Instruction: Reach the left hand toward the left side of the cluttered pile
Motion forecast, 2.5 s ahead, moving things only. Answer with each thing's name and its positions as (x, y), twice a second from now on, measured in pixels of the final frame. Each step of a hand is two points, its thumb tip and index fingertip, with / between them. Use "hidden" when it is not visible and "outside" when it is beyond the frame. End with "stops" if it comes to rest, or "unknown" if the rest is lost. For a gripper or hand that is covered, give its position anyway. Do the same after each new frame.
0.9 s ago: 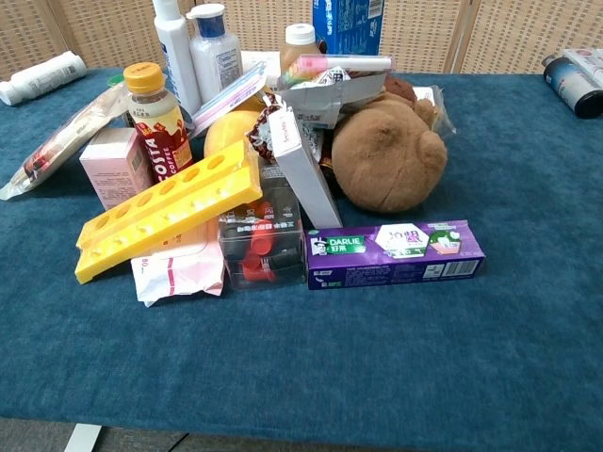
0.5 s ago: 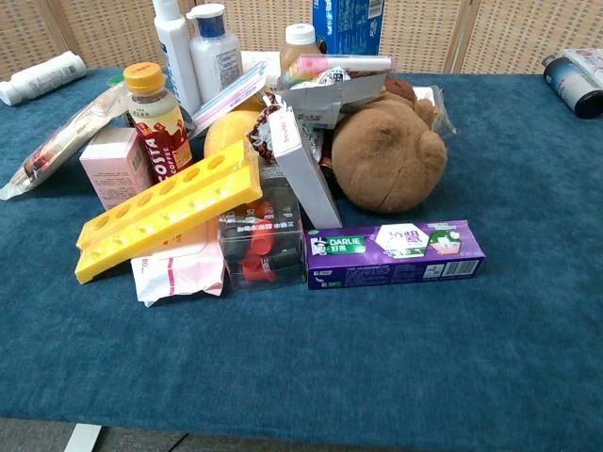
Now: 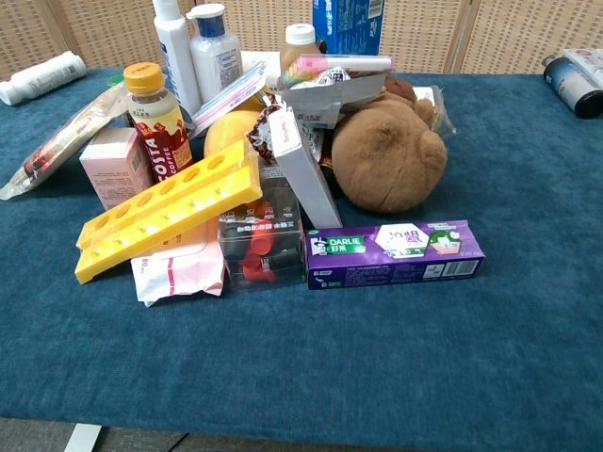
clear plastic snack packet: (66, 140) (66, 140) (67, 140) (67, 119) (33, 49) hidden
five-fingered robot hand: outside (25, 182)/(30, 99) (58, 179)/(60, 107) (78, 156)/(75, 96) (54, 95)/(41, 24) outside

